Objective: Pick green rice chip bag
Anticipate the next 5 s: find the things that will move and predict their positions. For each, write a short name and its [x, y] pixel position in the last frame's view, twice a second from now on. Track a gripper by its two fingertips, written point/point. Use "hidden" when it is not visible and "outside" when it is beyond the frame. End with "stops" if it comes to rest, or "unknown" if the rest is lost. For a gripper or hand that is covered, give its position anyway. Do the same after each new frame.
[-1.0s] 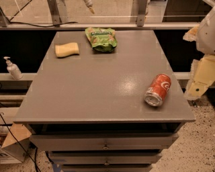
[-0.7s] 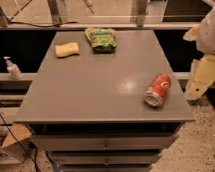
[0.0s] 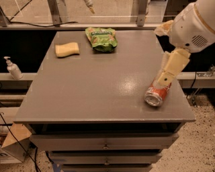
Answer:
robot gripper with cream fingers: [156, 86]/[155, 32] [151, 87]/[152, 34] [140, 81]/[143, 31] [125, 69]/[133, 23] [116, 61]/[129, 19] [111, 61]/[126, 19] [103, 55]/[123, 17] [99, 50]/[122, 16] [99, 49]/[121, 18] [97, 52]/[117, 25] [94, 56]/[114, 32]

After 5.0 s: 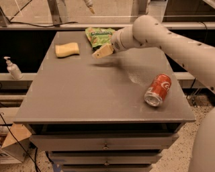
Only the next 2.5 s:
green rice chip bag: [101, 40] [101, 39] [101, 39] [101, 38] [101, 36] [99, 25]
robot gripper with cream fingers: [94, 56]/[114, 32] [96, 53]/[113, 34] [99, 48]/[110, 37] [100, 46]/[110, 35] [100, 41]/[110, 32] [98, 30]/[107, 19]

